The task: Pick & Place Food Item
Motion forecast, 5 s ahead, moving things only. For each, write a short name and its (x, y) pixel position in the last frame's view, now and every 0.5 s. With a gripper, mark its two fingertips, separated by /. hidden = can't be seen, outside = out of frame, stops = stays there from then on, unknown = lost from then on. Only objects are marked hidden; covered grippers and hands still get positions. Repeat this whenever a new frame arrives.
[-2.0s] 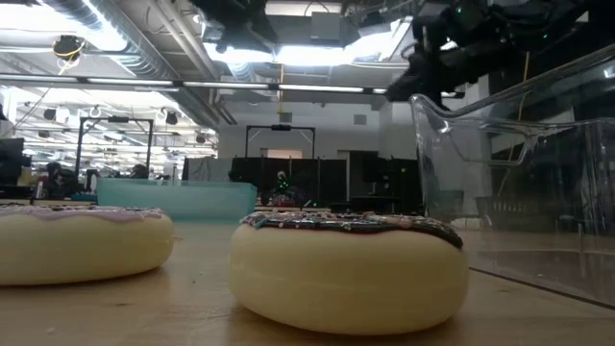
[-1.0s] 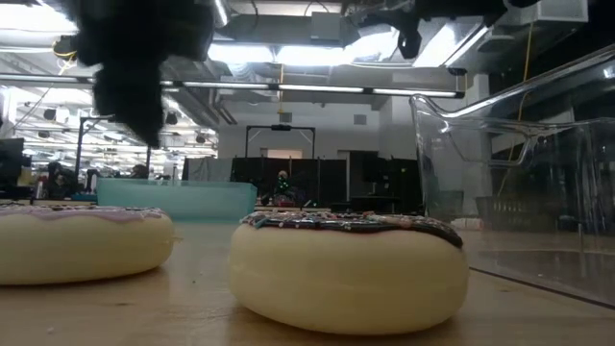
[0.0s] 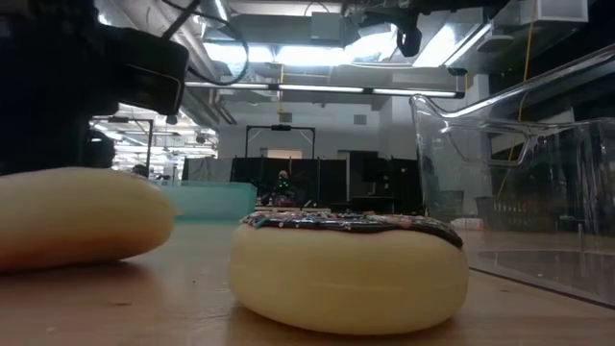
pink frosted donut: (60, 220) (167, 190) (287, 100) (288, 75) (289, 50) (297, 40) (307, 39) (307, 39) (307, 39) (307, 40) (324, 71)
robot's left gripper: (81, 239)/(75, 224) (165, 219)/(165, 218) (293, 90)/(294, 88) (297, 42)/(297, 41) (275, 75)/(275, 75) (284, 36)/(284, 36) (299, 42)/(300, 42) (300, 36)/(301, 35) (303, 32)/(303, 31) (302, 32)/(306, 29) (276, 36)/(286, 32)
robot's right gripper: outside/(362, 11) outside/(362, 10) outside outside (352, 10)/(355, 29) outside/(343, 16) (314, 6)/(318, 24) (315, 16)/(321, 33) (318, 24)/(320, 30) (320, 30)/(320, 30) (332, 53)/(332, 53)

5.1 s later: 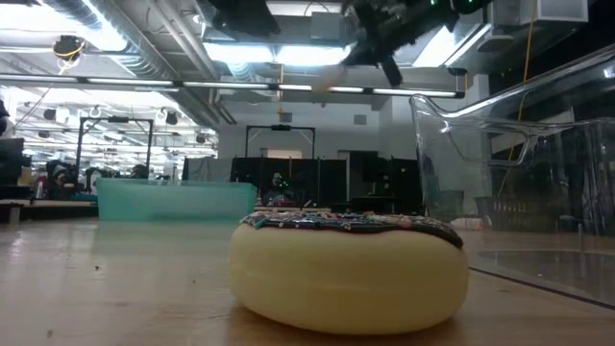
pink frosted donut: (329, 79) (375, 79) (420, 79) (458, 103) (490, 137) (505, 170) (507, 180) (507, 183) (507, 186) (508, 186) (513, 197)
robot's left gripper: (271, 39)/(281, 35) (266, 50)/(276, 46) (266, 49)/(276, 45) (267, 50)/(277, 45) (265, 53)/(275, 48) stops
robot's right gripper: (341, 68)/(341, 68) (405, 125)/(405, 125) (433, 71)/(433, 71) (460, 101)/(460, 101) (495, 134)/(495, 134) (514, 151)/(514, 151) (509, 166)/(509, 166) (518, 174)/(518, 174) (512, 171)/(527, 177) (502, 165)/(529, 178) (525, 164)/(554, 175)

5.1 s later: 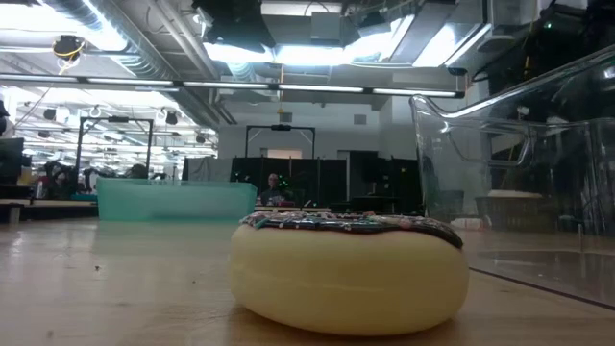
chocolate sprinkled donut: (349, 273) (349, 273) (349, 273) (349, 273) (349, 273) (349, 273) (349, 273) (354, 274) (360, 276) (360, 251) (352, 186)
robot's left gripper: (265, 55)/(275, 49) (269, 64)/(279, 56) (274, 104)/(285, 91) (248, 101)/(259, 70) (273, 175)/(299, 136) (235, 240)/(267, 205) (263, 233)/(300, 197) (277, 271)/(319, 234) (284, 263)/(292, 255) (343, 210)/(344, 209) (329, 158)/(329, 157)
robot's right gripper: (522, 159)/(551, 170) (448, 44)/(455, 67) (404, 48)/(412, 69) (385, 23)/(388, 46) (381, 7)/(383, 34) outside/(380, 24) outside/(380, 19) outside/(380, 19) outside/(380, 20) outside/(380, 22) outside/(381, 26)

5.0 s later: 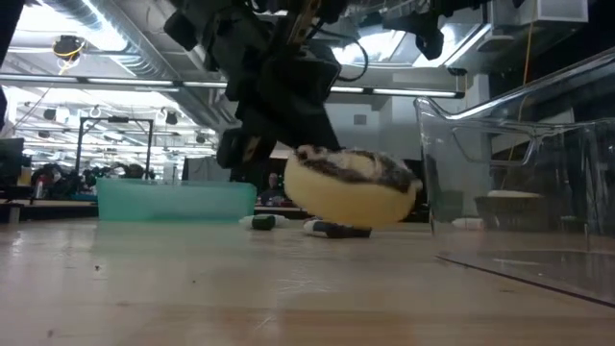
chocolate sprinkled donut: (352, 186) (346, 134) (343, 100) (340, 67) (338, 52) (336, 48) (347, 57) (379, 78) (467, 116) (515, 137) (509, 157)
robot's left gripper: (329, 158)/(329, 157) (330, 121)/(330, 121) (325, 64)/(325, 64) (324, 53)/(324, 52) (322, 47)/(322, 47) (322, 46)/(322, 46) (324, 39)/(325, 37) (310, 37)/(315, 19) (302, 46)/(307, 30) stops
robot's right gripper: outside/(381, 26) (379, 3)/(380, 29) (373, 26)/(378, 49) (357, 31)/(363, 53) (349, 34)/(355, 56) (350, 36)/(354, 51) (352, 43)/(352, 44) (382, 68)/(382, 69) (468, 103)/(469, 103) (516, 119)/(517, 119) (520, 138)/(520, 138)

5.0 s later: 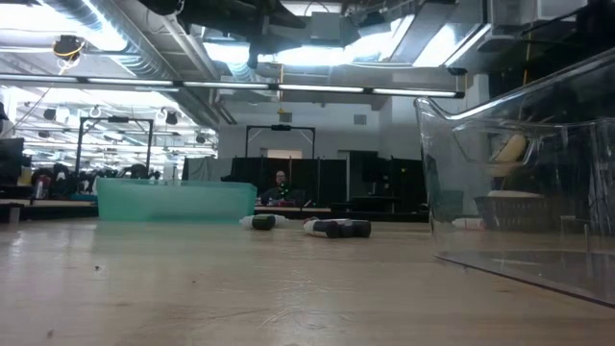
chocolate sprinkled donut: (508, 157) (517, 164) (520, 163) (515, 164) (512, 166) (510, 170) (508, 174) (507, 179) (507, 183) stops
robot's left gripper: (302, 45)/(307, 28) (302, 45)/(307, 28) (302, 45)/(307, 28) (302, 47)/(307, 30) (303, 48)/(308, 31) (303, 49)/(307, 33) (298, 54)/(303, 38) (298, 54)/(303, 38) (298, 54)/(303, 38) (298, 54)/(303, 38) (295, 60)/(301, 46)
robot's right gripper: (519, 138)/(520, 138) (529, 151)/(529, 151) (530, 149)/(531, 149) (504, 112)/(504, 112) (479, 123)/(479, 124) (512, 129)/(512, 129) (516, 158)/(516, 158) (511, 160)/(516, 165) (500, 150)/(514, 169) (491, 136)/(501, 156) outside

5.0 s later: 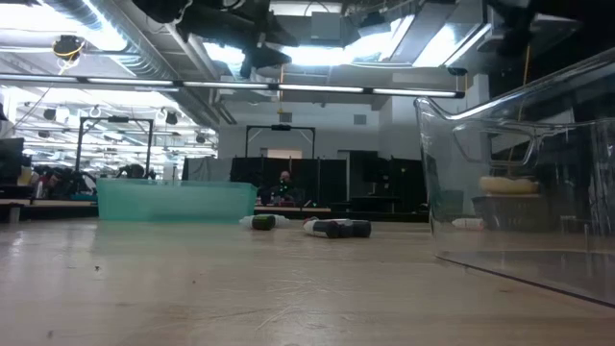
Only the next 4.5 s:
small green bottle with white cap: (258, 222) (258, 222) (258, 222) (258, 222) (258, 222) (258, 222) (264, 221) (367, 107) (407, 48) (439, 18)
robot's left gripper: (295, 60)/(301, 46) outside (239, 68)/(237, 60) (269, 150)/(258, 148) (275, 211)/(262, 212) (263, 228)/(254, 229) (266, 229)/(263, 229) (374, 115)/(375, 108) (427, 20)/(429, 11) (443, 27)/(445, 17)

